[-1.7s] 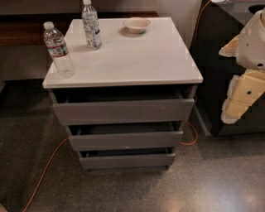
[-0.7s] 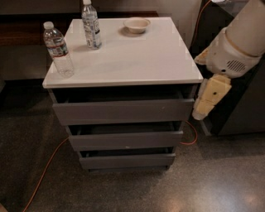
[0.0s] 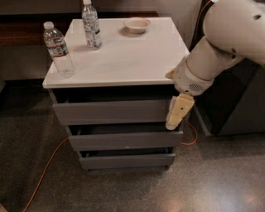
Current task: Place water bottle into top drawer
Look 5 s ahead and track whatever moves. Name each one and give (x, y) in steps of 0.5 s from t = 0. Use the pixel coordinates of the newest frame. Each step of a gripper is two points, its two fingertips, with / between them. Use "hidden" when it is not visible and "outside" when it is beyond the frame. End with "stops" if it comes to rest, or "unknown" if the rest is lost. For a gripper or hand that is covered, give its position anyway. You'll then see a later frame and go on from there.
gray top drawer: (124, 105) (124, 105) (124, 105) (124, 105) (124, 105) (124, 106) (124, 111) (123, 117) stops
robot gripper: (170, 128)/(166, 76) (162, 133)/(158, 84) (154, 138)/(149, 92) (148, 139)/(143, 98) (145, 129)/(142, 98) (142, 119)/(141, 102) (142, 119)/(142, 110) (143, 123)/(142, 115) (139, 123)/(138, 118) (139, 120)/(139, 115) (138, 115)/(138, 111)

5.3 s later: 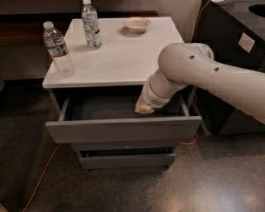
gray top drawer: (124, 118) (124, 118) (124, 119) (124, 120) (124, 121) (124, 126) (124, 132) stops
robot gripper: (137, 111)/(137, 108) (134, 114)/(134, 110) (133, 117)/(133, 113) (134, 120)/(134, 117) (135, 124)/(135, 120) (134, 133)/(134, 129) (131, 145)/(131, 141) (131, 141)/(131, 137) (134, 125)/(134, 122) (129, 101)/(129, 98) (119, 82)/(118, 77)

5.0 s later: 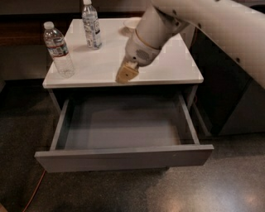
clear water bottle with red-trimmed label: (58, 51) (58, 51) (58, 51) (58, 51) (58, 51) (58, 51) (58, 51) (58, 51) (58, 51) (60, 50) (64, 47)
robot gripper: (119, 82)/(118, 77) (107, 80)/(114, 57) (106, 85)/(118, 41) (101, 82)/(115, 38) (92, 76)/(106, 35) (79, 70)/(93, 31) (63, 64)/(77, 28) (53, 62)/(67, 27) (48, 57)/(59, 31) (49, 51)/(56, 35) (54, 46)/(60, 31)

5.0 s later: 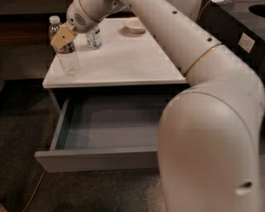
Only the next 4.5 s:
clear water bottle with red-trimmed label: (64, 47) (72, 49) (81, 59) (91, 75) (100, 92) (109, 107) (116, 118) (119, 121) stops
robot gripper: (54, 46)/(60, 31) (61, 47)/(67, 32) (70, 58)/(76, 41) (80, 75)/(86, 58) (91, 92)/(96, 77) (100, 107)/(105, 93) (110, 119)/(114, 106) (112, 122)/(117, 109) (113, 122)/(118, 109) (111, 127)/(119, 108)

